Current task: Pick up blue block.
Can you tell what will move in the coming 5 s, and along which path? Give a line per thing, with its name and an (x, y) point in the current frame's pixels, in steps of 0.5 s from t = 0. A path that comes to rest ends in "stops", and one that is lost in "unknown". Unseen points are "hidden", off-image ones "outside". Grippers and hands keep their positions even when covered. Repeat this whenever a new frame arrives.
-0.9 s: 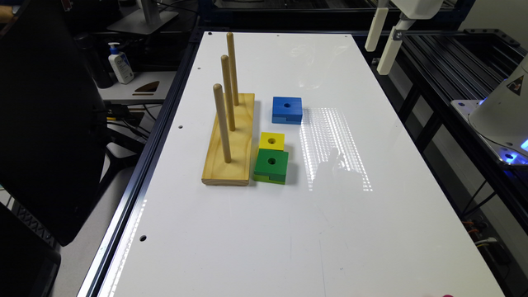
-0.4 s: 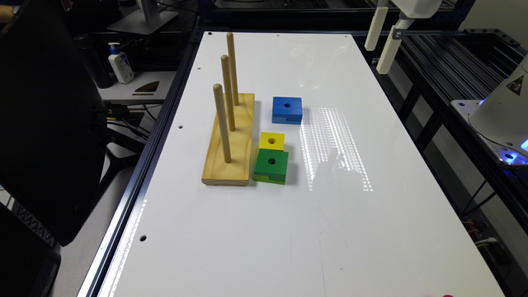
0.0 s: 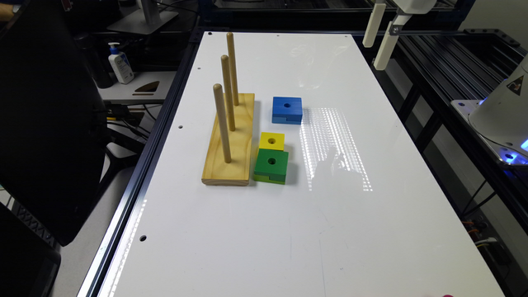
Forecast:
gripper: (373, 54) (369, 49) (350, 46) (338, 46) (327, 45) (321, 46) (319, 52) (315, 60) (313, 61) (294, 65) (292, 72)

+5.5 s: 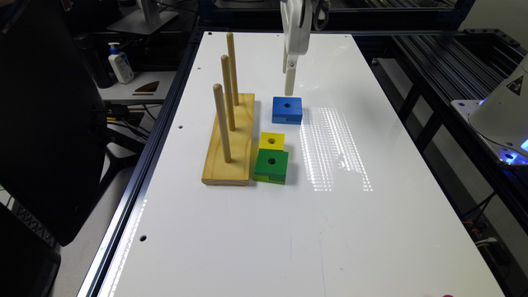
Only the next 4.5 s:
blue block: (287, 111) (287, 111) (287, 111) (287, 111) (288, 113) (288, 113) (287, 113) (287, 109) (289, 91) (291, 73)
gripper: (292, 79) (293, 86) (294, 96) (294, 98) (290, 111) (289, 114) (289, 114) (288, 107) (289, 96) (292, 76)

